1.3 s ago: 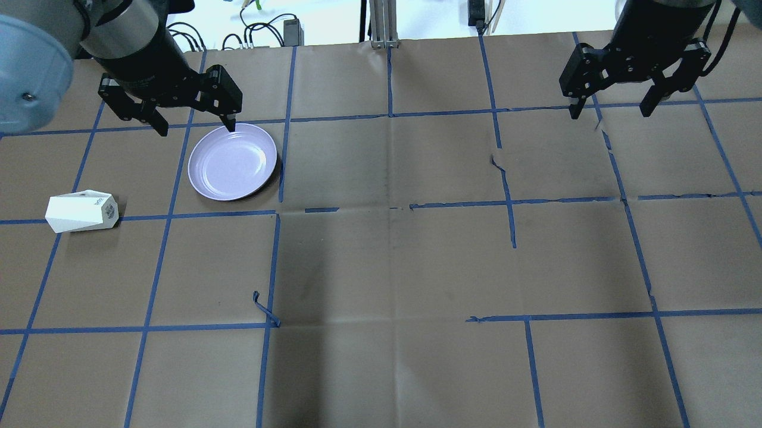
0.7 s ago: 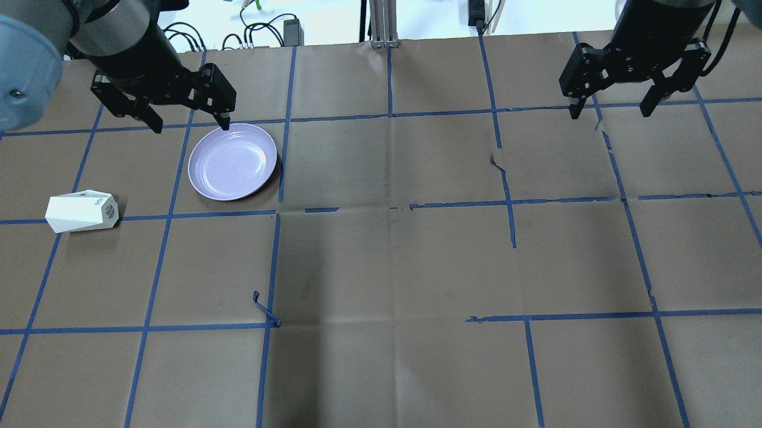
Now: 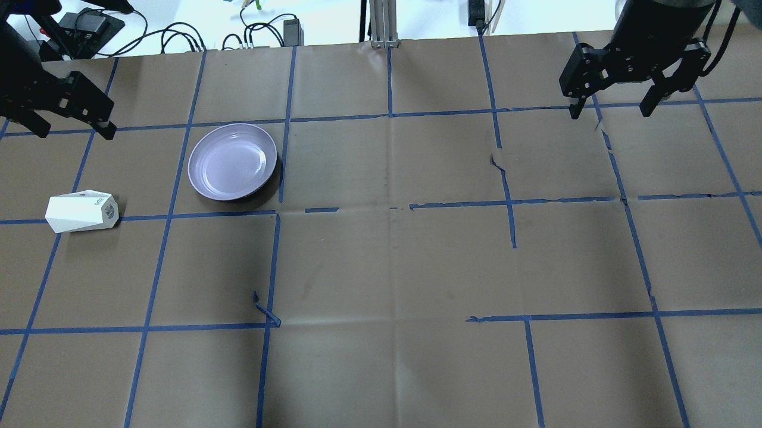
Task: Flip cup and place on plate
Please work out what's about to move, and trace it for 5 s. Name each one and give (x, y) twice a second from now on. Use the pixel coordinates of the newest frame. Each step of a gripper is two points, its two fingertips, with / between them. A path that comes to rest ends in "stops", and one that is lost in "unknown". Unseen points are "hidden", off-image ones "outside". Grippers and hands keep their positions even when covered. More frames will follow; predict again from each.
white faceted cup: (82, 212) (82, 212) (82, 212) (82, 212) (83, 212) (83, 212) (79, 207) (78, 185) (104, 158) (157, 141) (203, 137)
robot's left gripper: (50, 133)/(111, 135) outside/(30, 168) outside/(15, 182) outside/(19, 184) (38, 203)/(52, 194) (62, 210)/(70, 201) (65, 203)/(68, 201) (60, 176)/(61, 176) (93, 139)/(94, 139) (162, 111)/(163, 111) (217, 130)/(219, 131)

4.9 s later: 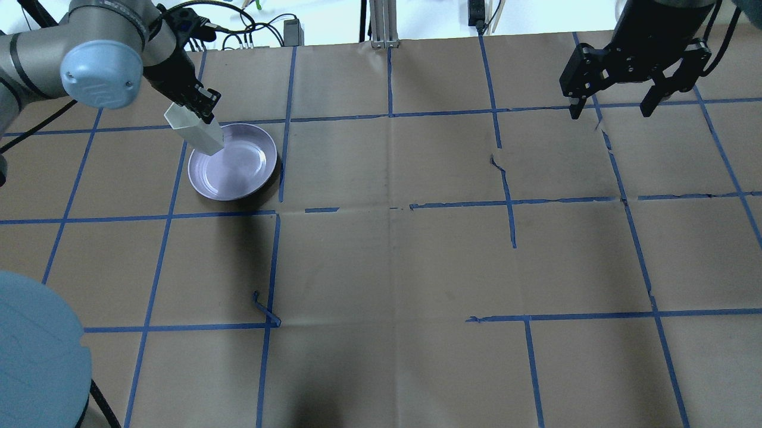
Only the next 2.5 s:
white faceted cup: (195, 128) (217, 154) (227, 163) stops
robot's left gripper: (206, 120)/(208, 120) (231, 147)/(233, 148) (235, 152)/(237, 153) (225, 147)/(246, 156) (209, 129)/(249, 140) (201, 112)/(252, 116)

